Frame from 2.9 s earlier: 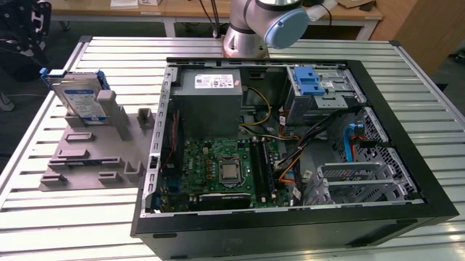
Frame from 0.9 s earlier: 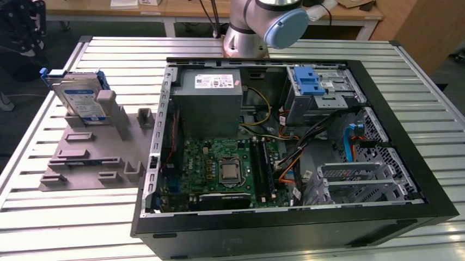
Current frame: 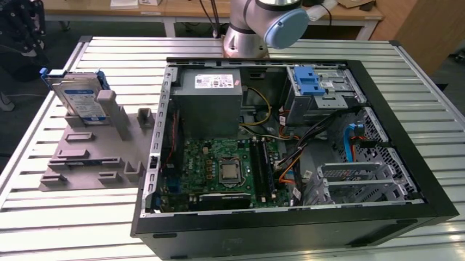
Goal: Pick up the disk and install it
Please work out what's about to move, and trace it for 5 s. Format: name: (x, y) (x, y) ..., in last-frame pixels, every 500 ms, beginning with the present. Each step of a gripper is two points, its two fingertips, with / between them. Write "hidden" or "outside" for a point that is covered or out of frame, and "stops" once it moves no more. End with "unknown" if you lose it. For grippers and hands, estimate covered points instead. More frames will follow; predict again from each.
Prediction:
black two-finger gripper: (42, 68)/(46, 55) (42, 69)/(46, 55) (40, 72)/(50, 56) (39, 76)/(54, 57) (41, 80)/(56, 57) (43, 82)/(58, 59) (46, 84)/(59, 62) (48, 85)/(61, 64) (50, 87)/(62, 67) stops

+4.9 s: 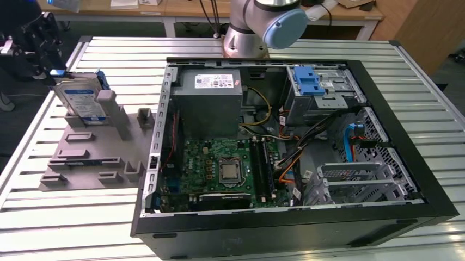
black two-finger gripper: (52, 88)/(63, 68) (54, 88)/(64, 70) (55, 89)/(65, 71) (56, 89)/(66, 72) (57, 90)/(66, 73) (58, 91)/(67, 74) stops

